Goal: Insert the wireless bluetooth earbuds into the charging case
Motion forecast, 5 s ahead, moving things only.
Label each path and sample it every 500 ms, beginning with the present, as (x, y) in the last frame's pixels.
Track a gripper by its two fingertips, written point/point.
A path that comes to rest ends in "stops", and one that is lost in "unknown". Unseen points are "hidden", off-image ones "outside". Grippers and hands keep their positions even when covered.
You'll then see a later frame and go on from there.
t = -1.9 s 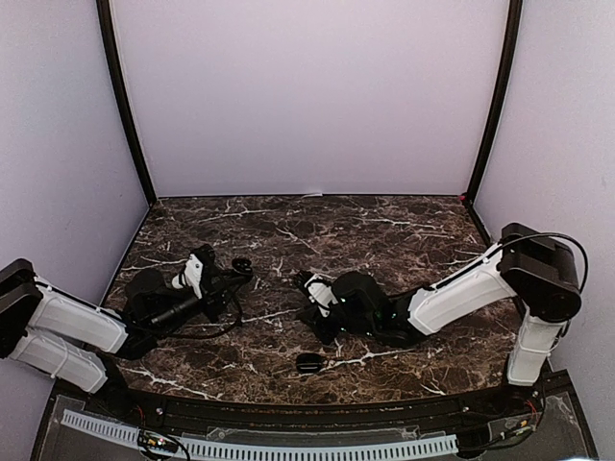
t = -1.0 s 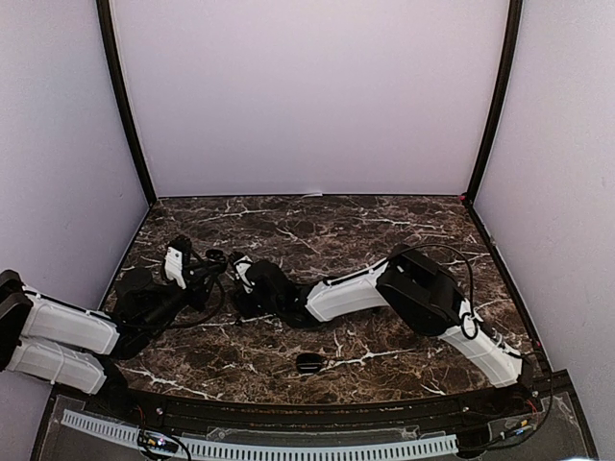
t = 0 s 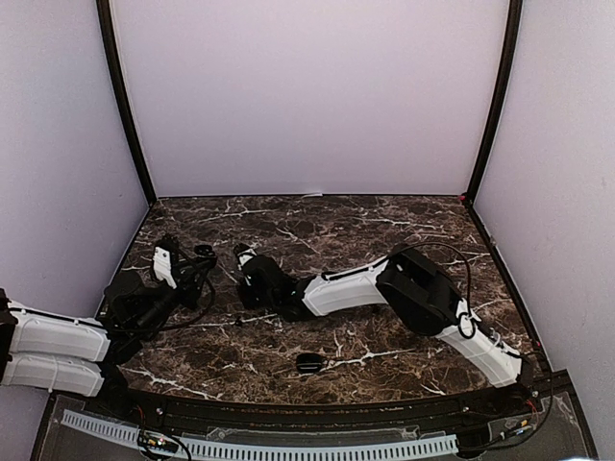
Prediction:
open black charging case: (205, 254) (218, 266) (240, 276) (245, 279) (248, 280) (249, 280) (249, 280) (249, 280) (249, 281) (256, 288) (277, 305)
robot's left gripper: (199, 259)/(206, 262) (212, 272)/(219, 276) (232, 281)/(237, 287) (239, 285)/(243, 291) (240, 285)/(244, 292) (240, 286)/(244, 292) (240, 285)/(244, 292) (240, 285)/(244, 292) (241, 286)/(244, 292) (248, 292)/(251, 299) (269, 310)/(270, 319)
robot's right gripper: (243, 281)/(249, 278) (321, 308)/(326, 305) (352, 341)/(356, 336) (348, 351)/(358, 339) (354, 356)/(365, 343) (343, 359)/(354, 346) (345, 357)/(358, 344) (352, 354)/(362, 344) (354, 350)/(358, 346) (360, 347)/(363, 343) (354, 335)/(357, 330)

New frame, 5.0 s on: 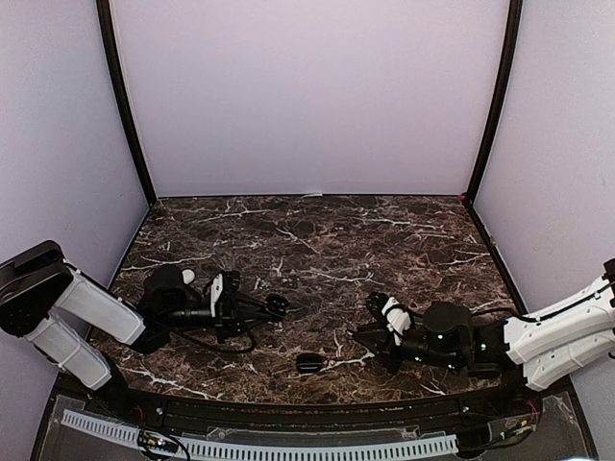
open black charging case: (277, 304) (284, 321) (290, 334) (290, 334) (292, 335) (294, 335) (295, 336) (295, 338) stops
small black earbud: (353, 333) (335, 340) (322, 345) (322, 342) (318, 340) (320, 336) (320, 334) (316, 334) (313, 339) (310, 345) (309, 347)
robot's left gripper: (268, 308)/(268, 316) (279, 329)/(277, 338) (280, 335)/(278, 344) (280, 335)/(278, 344) (281, 336)/(279, 345) (283, 336)/(280, 344) (285, 337)/(282, 345) (285, 339)/(281, 347) stops
robot's right gripper: (354, 335)/(358, 331) (328, 333)/(330, 327) (321, 345)/(323, 339) (323, 340)/(324, 333) (321, 344)/(321, 337) (323, 343)/(322, 336) (323, 344)/(321, 338) (318, 343)/(315, 337) (310, 357)/(307, 351) (311, 358)/(308, 352) (317, 353)/(314, 348)

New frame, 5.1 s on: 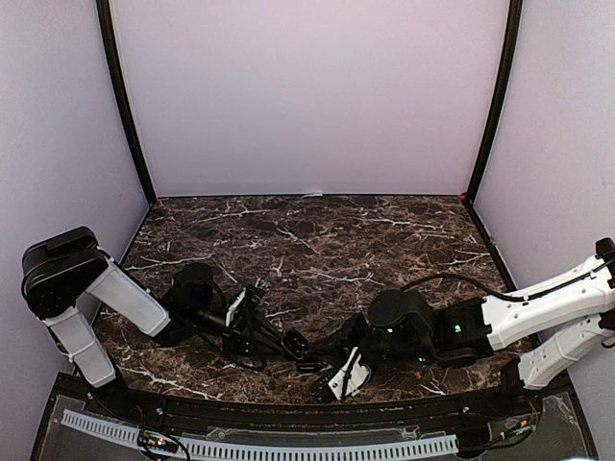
open black charging case: (296, 343) (297, 346) (298, 347) (299, 350) (301, 354) (302, 360) (301, 363) stops
robot's left gripper: (286, 343)/(282, 351) (288, 345)/(284, 352) (290, 346)/(285, 353) (290, 349)/(286, 356) (291, 352)/(287, 359) (291, 358)/(287, 364) (292, 363)/(287, 369) (291, 362)/(286, 369) stops
robot's right gripper: (317, 353)/(314, 348) (311, 352)/(308, 347) (305, 350)/(301, 346) (305, 352)/(302, 347) (303, 356)/(299, 352) (302, 361)/(298, 357) (302, 366)/(297, 362) (302, 369)/(297, 364) (299, 367)/(295, 363) stops

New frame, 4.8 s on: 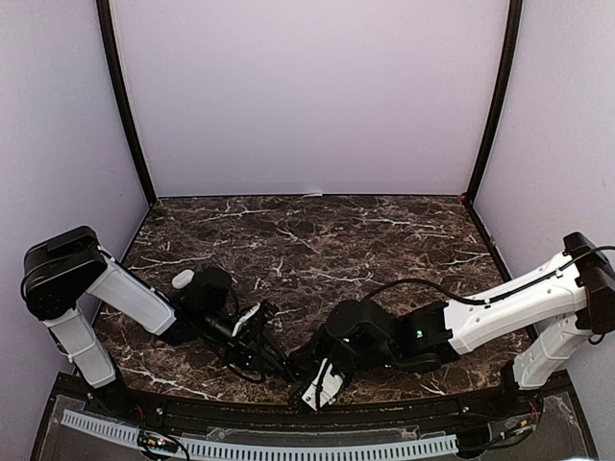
open black charging case: (299, 365) (294, 365) (295, 365) (299, 365) (300, 364) (302, 359) (295, 341) (274, 305) (265, 289) stops
robot's left gripper: (287, 363)/(282, 370) (285, 363)/(280, 370) (285, 365)/(280, 371) (287, 365)/(282, 371) (289, 363)/(284, 369) (292, 357)/(287, 364) (294, 347)/(291, 355) (264, 306)/(265, 314) (256, 294)/(259, 301) stops
robot's right gripper: (296, 364)/(292, 360) (294, 364)/(290, 360) (294, 365)/(290, 361) (294, 362)/(290, 359) (296, 361)/(292, 358) (304, 356)/(300, 352) (320, 350)/(318, 344) (337, 348)/(338, 341) (335, 354)/(337, 348) (331, 350)/(335, 342) (339, 353)/(346, 338)

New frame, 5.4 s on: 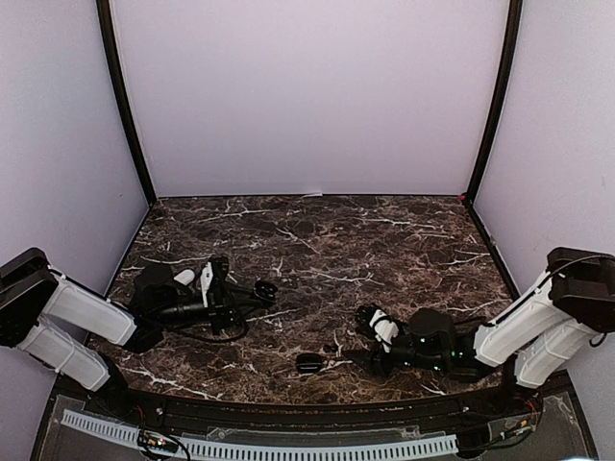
open black charging case: (265, 290) (265, 291) (265, 291) (266, 292) (266, 293) (269, 298) (274, 307) (275, 311) (273, 312) (272, 312) (271, 317)
small black earbud: (331, 348) (331, 348) (331, 348) (331, 348) (331, 348) (335, 343) (337, 336) (333, 330) (320, 332) (301, 337) (289, 329)
robot's left gripper: (257, 295)/(259, 302) (257, 295)/(259, 302) (257, 295)/(259, 303) (257, 295)/(259, 303) (257, 296)/(259, 304) (260, 303)/(261, 311) (265, 310)/(265, 319) (267, 315)/(267, 325) (264, 314)/(265, 324) (264, 313)/(265, 323) (262, 320)/(263, 330)
robot's right gripper: (343, 352)/(356, 330) (345, 359)/(357, 340) (335, 354)/(344, 340) (331, 351)/(336, 342) (331, 350)/(334, 345) (337, 346)/(339, 341) (338, 336)/(341, 331) (340, 334)/(343, 330) (326, 335)/(329, 331) (302, 342)/(305, 338) (280, 332)/(283, 329)

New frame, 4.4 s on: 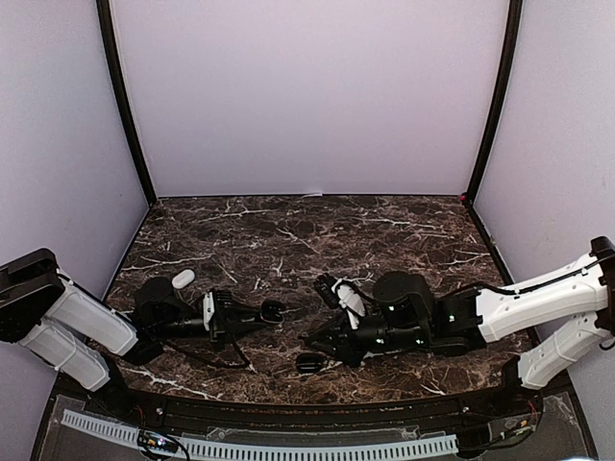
open black charging case: (272, 311) (271, 316) (271, 321) stops
small black earbud: (304, 338) (291, 331) (280, 325) (278, 329) (275, 334) (272, 331) (271, 327) hidden hidden hidden hidden
robot's left gripper: (263, 313)/(265, 323) (262, 318)/(263, 328) (263, 322)/(264, 332) stops
robot's right gripper: (306, 341)/(309, 337) (281, 334)/(285, 331) (278, 327)/(282, 324) (281, 335)/(285, 332) (275, 337)/(279, 333) (273, 333)/(277, 330) (270, 331)/(274, 328) (269, 333)/(274, 329) (267, 331)/(272, 328) (265, 331)/(269, 327) (262, 333)/(272, 325)

